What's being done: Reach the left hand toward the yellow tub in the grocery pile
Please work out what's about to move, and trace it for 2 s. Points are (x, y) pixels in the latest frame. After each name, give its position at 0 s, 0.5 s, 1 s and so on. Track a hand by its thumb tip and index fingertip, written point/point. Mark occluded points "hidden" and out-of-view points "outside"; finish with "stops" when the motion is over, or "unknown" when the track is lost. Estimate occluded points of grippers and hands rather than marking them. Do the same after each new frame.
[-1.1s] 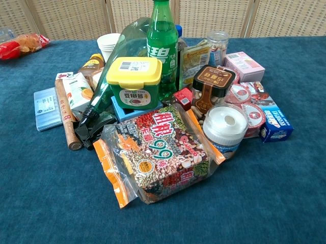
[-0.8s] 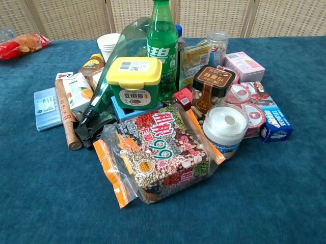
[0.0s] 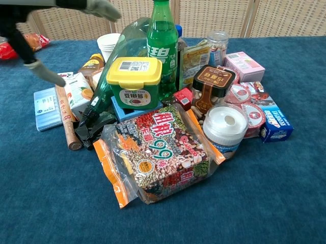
green tub with yellow lid: (134, 83) (134, 83) (134, 83) (131, 78) (104, 40)
left robot hand: (64, 84)/(119, 17) (105, 96)/(156, 34) (114, 114)/(166, 56) (121, 107)/(160, 60) (105, 66)/(131, 21)

